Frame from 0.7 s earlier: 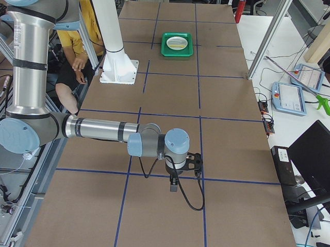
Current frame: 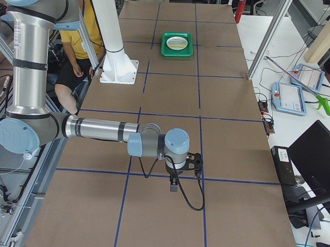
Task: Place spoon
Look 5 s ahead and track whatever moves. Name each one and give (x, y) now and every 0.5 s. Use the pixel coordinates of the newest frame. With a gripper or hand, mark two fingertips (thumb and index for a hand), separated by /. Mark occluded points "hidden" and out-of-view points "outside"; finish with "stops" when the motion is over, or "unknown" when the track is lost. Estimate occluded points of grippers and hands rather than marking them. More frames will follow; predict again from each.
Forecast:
right gripper: outside outside outside outside (183, 40)/(183, 38) (180, 43)/(180, 41) (178, 46)/(178, 44) (177, 47)/(177, 45) stops
hand on the left: (82, 73)/(80, 77) (58, 65)/(59, 69) (54, 66)/(57, 70) (54, 68)/(58, 72) (55, 71)/(58, 75) (55, 68)/(58, 72) (56, 66)/(58, 70) (56, 65)/(58, 68) (56, 61)/(59, 65) (64, 62)/(64, 65) (76, 69)/(74, 73)

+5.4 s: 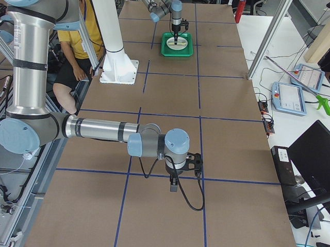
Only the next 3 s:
yellow spoon: (177, 43) (177, 47) (177, 50) stops
hand on the left: (85, 76)/(82, 80) (79, 72)/(77, 76) (74, 69)/(72, 73) (71, 66)/(68, 69) (70, 62)/(67, 66) (69, 58)/(66, 62) (69, 63)/(67, 67)

